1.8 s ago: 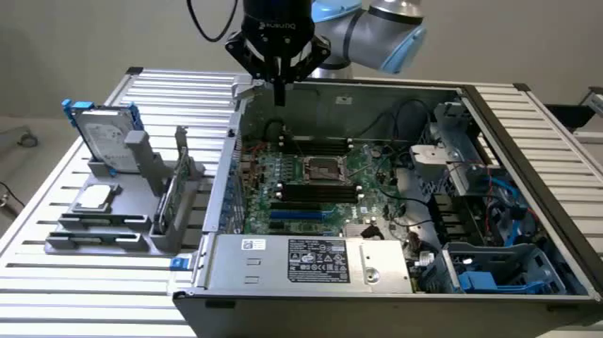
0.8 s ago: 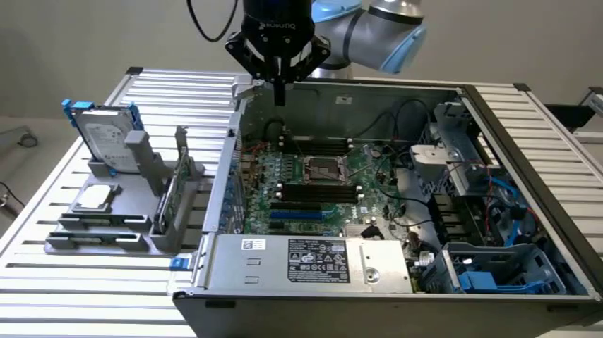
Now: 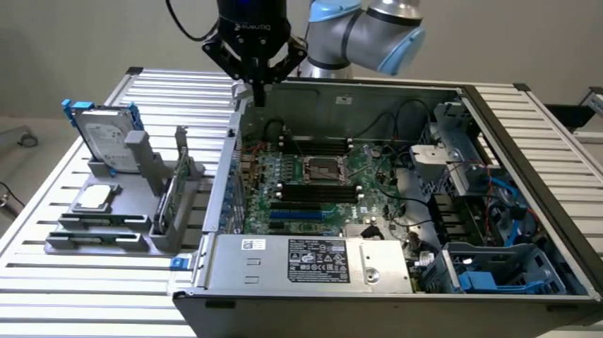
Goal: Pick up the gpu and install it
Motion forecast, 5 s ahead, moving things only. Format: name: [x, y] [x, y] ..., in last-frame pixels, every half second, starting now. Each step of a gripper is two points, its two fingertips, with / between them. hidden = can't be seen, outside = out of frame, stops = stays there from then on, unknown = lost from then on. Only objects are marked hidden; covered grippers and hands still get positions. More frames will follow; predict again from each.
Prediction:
gripper: [259, 103]/[259, 103] [243, 104]/[243, 104] [228, 106]/[227, 106] [212, 108]/[211, 108] [197, 112]/[196, 112] [182, 114]/[181, 114] [170, 117]/[170, 117] [160, 119]/[159, 119] stops

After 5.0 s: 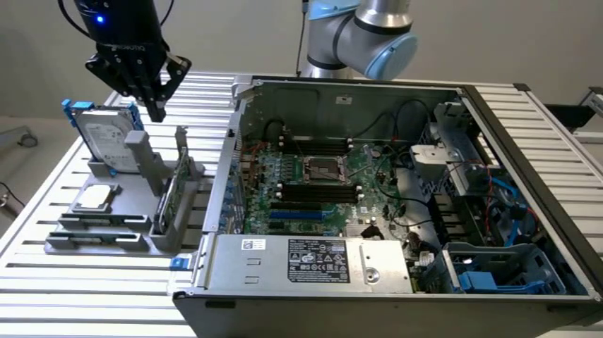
gripper: [160, 119]/[159, 119] [166, 120]/[153, 119] [169, 126]/[151, 125] [169, 135]/[151, 134] [168, 143]/[150, 142] [169, 150]/[151, 149] [170, 155]/[152, 154] [172, 159]/[154, 158] [173, 163]/[156, 163] [175, 167]/[157, 167] [176, 171]/[159, 171]

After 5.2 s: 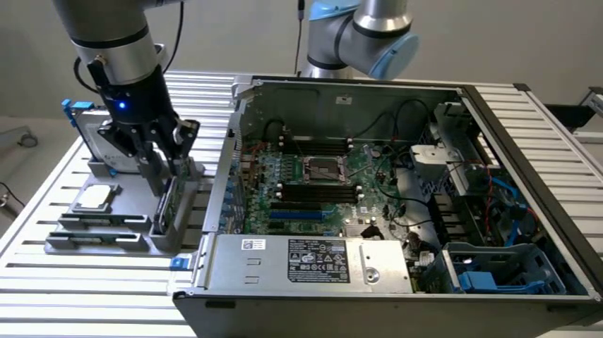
gripper: [176, 172]/[160, 172] [178, 176]/[161, 176] [179, 180]/[163, 180] [180, 183]/[164, 183] [181, 187]/[165, 187] [181, 188]/[165, 188] [179, 188]/[168, 188] [178, 188]/[168, 188] [178, 188]/[168, 188] [178, 188]/[168, 188] [176, 180]/[165, 180]

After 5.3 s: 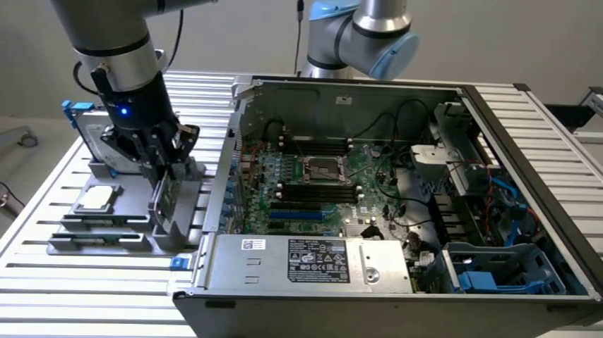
graphics card with metal bracket: [169, 185] [165, 176] [160, 166] [156, 155] [162, 142] [171, 131] [182, 120] [195, 113] [208, 107] [225, 107] [245, 109]
gripper: [174, 175]/[163, 175] [170, 165]/[159, 165] [166, 155]/[154, 155] [162, 143]/[150, 143] [164, 131]/[152, 131] [174, 119]/[161, 118] [186, 108]/[173, 107] [201, 99]/[187, 98] [217, 93]/[203, 93] [234, 93]/[221, 93] [252, 95]/[239, 94]

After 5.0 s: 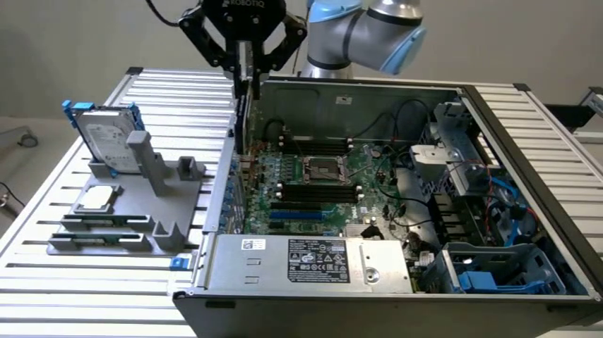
graphics card with metal bracket: [245, 109] [264, 114] [280, 119] [290, 123] [301, 127] [311, 132] [314, 134] stops
gripper: [252, 95]/[239, 94] [270, 100]/[257, 100] [288, 106]/[275, 106] [299, 112]/[287, 111] [310, 117]/[298, 116] [316, 120]/[304, 120] stops

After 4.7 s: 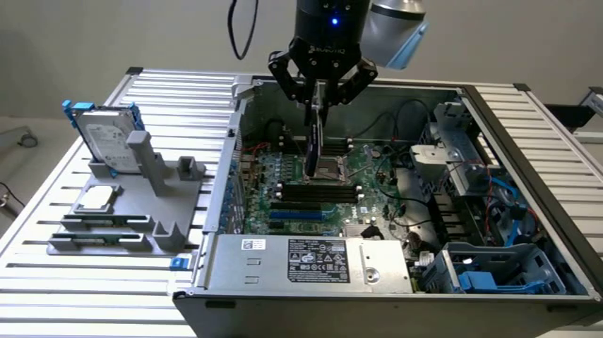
gripper: [319, 122]/[307, 121] [319, 123]/[307, 123] [318, 124]/[307, 125] [318, 125]/[307, 126] [317, 126]/[307, 128] [317, 127]/[307, 130] [317, 128]/[307, 132] [317, 129]/[308, 133] stops

